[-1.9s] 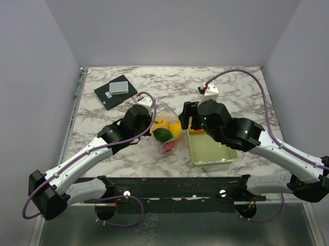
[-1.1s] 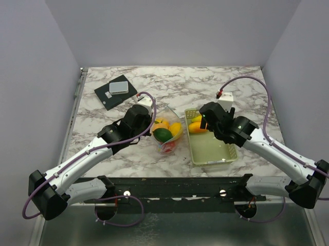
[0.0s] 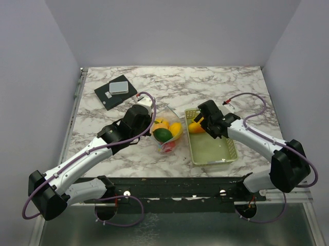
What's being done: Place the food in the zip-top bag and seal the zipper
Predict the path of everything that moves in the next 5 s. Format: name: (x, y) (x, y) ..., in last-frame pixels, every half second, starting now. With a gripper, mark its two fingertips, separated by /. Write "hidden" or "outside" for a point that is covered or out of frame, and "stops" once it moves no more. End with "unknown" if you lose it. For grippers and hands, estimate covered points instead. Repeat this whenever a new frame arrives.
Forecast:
orange mango: (199, 128) (199, 128) (199, 128) (200, 128) (203, 124) (202, 118) (191, 107) (173, 109) (168, 118) (167, 121) (166, 121)
robot's right gripper: (198, 120)/(210, 131) (197, 121)/(205, 132) (197, 123)/(203, 131) (200, 125)/(205, 133) (203, 120)/(209, 127) (200, 116)/(207, 121) (187, 108)/(194, 109) (172, 114)/(179, 111) (170, 123)/(176, 119) (168, 126)/(177, 120) (167, 124)/(180, 117)

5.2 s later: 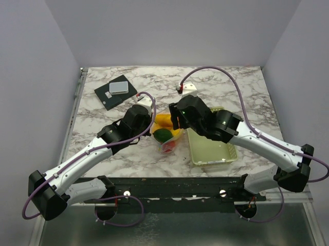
clear zip-top bag: (168, 131) (168, 131) (167, 132) (163, 126) (165, 130) (162, 128) (161, 130) (163, 133) stops
orange mango: (166, 120) (166, 120) (165, 121) (162, 115) (164, 120) (160, 118) (159, 121) (160, 124) stops
dark green avocado: (163, 135) (163, 135) (163, 137) (159, 135) (163, 141) (157, 141) (157, 143) (158, 145) stops
yellow lemon: (175, 131) (175, 131) (174, 132) (169, 129) (174, 136) (168, 134) (167, 135) (168, 138) stops
orange bell pepper: (159, 126) (159, 126) (159, 127) (156, 125) (160, 131) (156, 130) (155, 132) (155, 135) (154, 135) stops
red apple: (169, 146) (169, 146) (168, 147) (157, 143) (166, 146) (158, 145) (156, 148) (157, 150) stops
robot's right gripper: (172, 118)/(185, 114) (176, 121)/(186, 120) (180, 124)/(181, 124) (180, 118)/(180, 118) (177, 117)/(177, 117) (176, 120)/(176, 120) (174, 120)/(174, 120) (173, 120)/(179, 119) (186, 116)/(196, 116) (200, 118)/(213, 124) (205, 116)/(216, 128)

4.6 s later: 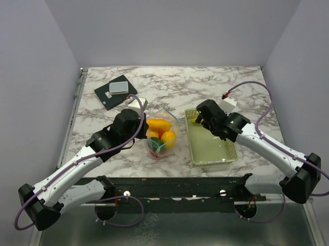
yellow banana bunch: (207, 121) (207, 121) (207, 121) (207, 121) (207, 121) (207, 122) (207, 121) (207, 116) (199, 105) (176, 106) (162, 116)
robot's right gripper: (201, 117)/(214, 125) (206, 117)/(216, 130) (209, 116)/(214, 129) (210, 116)/(214, 129) (212, 116)/(214, 127) (211, 118)/(211, 123) (211, 116)/(212, 120) (209, 110)/(212, 115) (198, 100)/(202, 103) (175, 103)/(179, 103) (158, 116)/(163, 114)

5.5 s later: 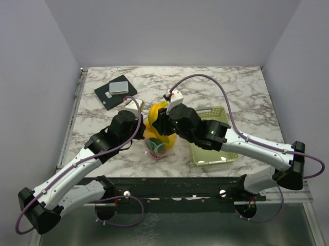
yellow banana bunch: (159, 121) (159, 129) (159, 135) (157, 137) (160, 132) (161, 128) (161, 127) stops
dark green avocado: (155, 145) (154, 145) (153, 143) (151, 141) (152, 139) stops
yellow lemon: (169, 140) (168, 142) hidden hidden (167, 137) (167, 134) stops
orange bell pepper: (151, 135) (150, 135) (149, 134) hidden (151, 128) stops
red apple: (156, 151) (156, 152) (155, 151) (153, 150) (153, 148) (152, 145) (153, 144) (153, 144) (153, 144) (153, 144) (154, 146)
robot's right gripper: (155, 123)/(160, 121) (153, 131)/(159, 128) (153, 137)/(159, 135) (152, 135)/(157, 133) (155, 127)/(160, 126) (156, 121)/(162, 121) (156, 119)/(166, 121) (160, 114)/(173, 117) (170, 122)/(182, 125) (167, 126)/(175, 128) (170, 129)/(170, 129)

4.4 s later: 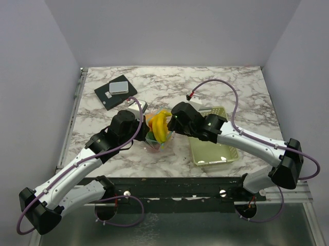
yellow banana bunch: (161, 126) (160, 125) (159, 125) (160, 125) (161, 126) (160, 127) (159, 128) (158, 132) (162, 130) stops
dark green avocado: (154, 137) (154, 139) (153, 141) (155, 142) (158, 144) (158, 144) (158, 144) (156, 145) (159, 144) (159, 144) (156, 145)
yellow lemon: (167, 131) (166, 132) (165, 133) (167, 134) (170, 134) (170, 134) (171, 135) (170, 137) (174, 136) (173, 137) (171, 137)
orange bell pepper: (153, 127) (152, 128) (151, 129) (153, 131) (155, 133) (155, 134) (155, 134) hidden hidden hidden hidden
red apple: (153, 144) (154, 146) (155, 148) (160, 148) (166, 147) (166, 147) (166, 147) (166, 148) (166, 148) (164, 148) (162, 149)
robot's right gripper: (169, 125)/(177, 127) (169, 129)/(169, 129) (174, 125)/(174, 125) (175, 123)/(175, 123) (176, 124)/(178, 124) (167, 117)/(172, 117) (157, 129)/(161, 128) (155, 137)/(158, 136) (160, 132)/(164, 131) (164, 123)/(171, 122) (165, 141)/(173, 138)

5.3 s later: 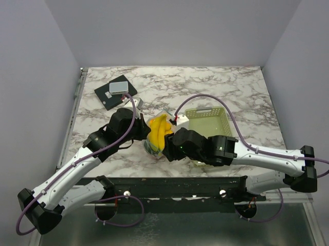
clear zip-top bag: (160, 133) (160, 133) (160, 133) (161, 133) (161, 135) (159, 144) (157, 165) (154, 186) (155, 187) (155, 187) (153, 185)
orange mango: (159, 125) (159, 125) (159, 125) (160, 125) hidden hidden hidden (153, 176) (152, 175) (152, 175) hidden
yellow banana bunch: (159, 132) (158, 132) (157, 132) (157, 133) (157, 132) (156, 139) (149, 160) (142, 183) (141, 184) (140, 184) (139, 182)
dark green avocado: (153, 147) (152, 147) (152, 147) (152, 147) (156, 150) (159, 159) (161, 174) (164, 189) (162, 190) (160, 190) (162, 185)
red apple: (160, 151) hidden hidden hidden (162, 160) (164, 166) (171, 179) (179, 190) (177, 192) (176, 192) (177, 186)
robot's left gripper: (151, 129)/(151, 129) (151, 129)/(151, 129) (150, 129)/(150, 129) (150, 129)/(150, 129) (147, 123)/(153, 123) (142, 115)/(154, 119) (146, 122)/(155, 133) (156, 141)/(157, 158) (157, 157)/(152, 176) (159, 162)/(153, 181) (159, 165)/(156, 176)
robot's right gripper: (163, 151)/(172, 147) (157, 156)/(165, 153) (155, 153)/(158, 152) (159, 152)/(159, 152) (163, 148)/(163, 148) (165, 149)/(165, 149) (164, 159)/(164, 159) (159, 175)/(159, 175) (156, 173)/(156, 173) (157, 171)/(157, 171) (159, 169)/(159, 169)

